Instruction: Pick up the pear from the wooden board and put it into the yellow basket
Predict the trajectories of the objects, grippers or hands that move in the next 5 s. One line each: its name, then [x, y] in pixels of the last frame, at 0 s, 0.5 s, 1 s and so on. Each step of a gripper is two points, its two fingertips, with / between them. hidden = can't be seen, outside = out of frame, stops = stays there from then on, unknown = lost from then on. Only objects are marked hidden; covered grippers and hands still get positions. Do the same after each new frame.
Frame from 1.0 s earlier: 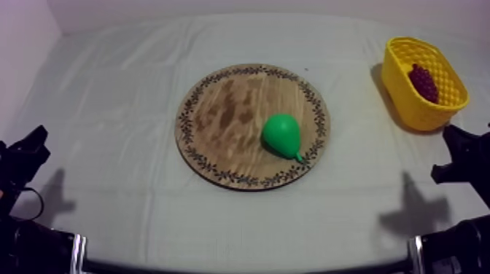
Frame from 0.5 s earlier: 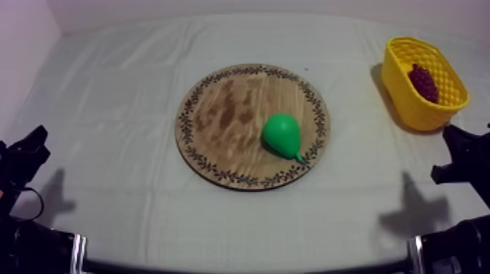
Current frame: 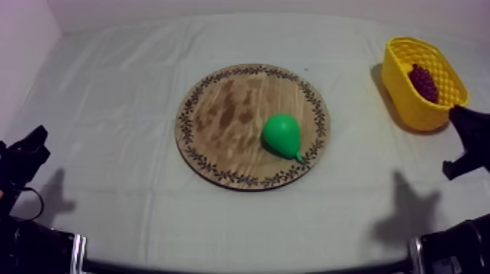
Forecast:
green toy pear: [283, 136] [283, 136] [283, 136] [283, 136] [283, 136] [283, 136] [283, 136] [283, 136] [283, 137] [286, 135] [301, 114]
robot's right gripper: [446, 116]/[447, 116] [437, 56]/[438, 56] [375, 34]/[376, 34] [320, 49]/[321, 49] [295, 86]/[296, 86] [281, 106]/[295, 99] [266, 131]/[313, 104] [263, 143]/[308, 119] [259, 148]/[301, 128] [261, 150]/[293, 133] [270, 133]/[298, 118]

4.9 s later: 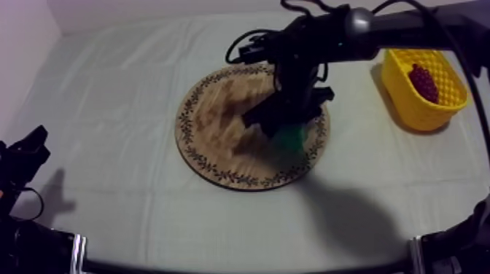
green toy pear: [289, 132] [351, 43] [431, 11] [440, 41] [437, 71] [424, 91] [423, 97] stops
robot's right gripper: [265, 143]/[292, 128] [318, 59]/[348, 49] [399, 14]/[428, 12] [424, 49]/[451, 50] [410, 66]/[438, 66] [403, 65]/[441, 65] [429, 47]/[466, 50] [448, 80]/[484, 83] [444, 121]/[470, 120] [448, 128]/[449, 128] [448, 131]/[449, 131]

